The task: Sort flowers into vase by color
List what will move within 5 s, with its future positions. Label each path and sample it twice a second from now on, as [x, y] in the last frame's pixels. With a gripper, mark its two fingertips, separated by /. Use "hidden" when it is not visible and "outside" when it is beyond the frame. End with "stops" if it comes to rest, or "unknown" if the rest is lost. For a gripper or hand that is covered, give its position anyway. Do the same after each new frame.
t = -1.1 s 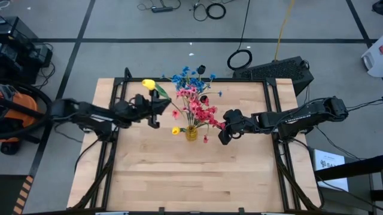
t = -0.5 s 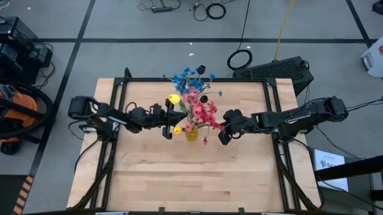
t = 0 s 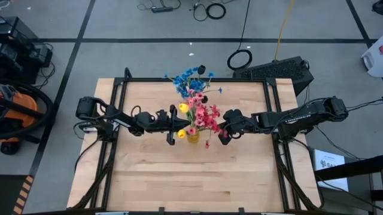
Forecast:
yellow tulip with green stem: [189, 116] [191, 122] [190, 128] stops
robot's left gripper: [191, 122]/[191, 122] [193, 127]/[193, 128] [192, 128]/[191, 134] [179, 120]/[179, 125] [160, 116]/[161, 121] [155, 118]/[155, 124] [147, 120]/[147, 126] [151, 124]/[150, 130] [150, 124]/[150, 130] [151, 121]/[150, 126] [151, 121]/[150, 126]
robot's right gripper: [217, 126]/[217, 126] [217, 126]/[217, 126] [217, 126]/[217, 126] [220, 129]/[220, 129] [225, 135]/[225, 135] [238, 125]/[238, 125] [243, 122]/[243, 122] [244, 122]/[244, 122] [246, 123]/[246, 123] [242, 127]/[242, 127] [241, 120]/[241, 120]

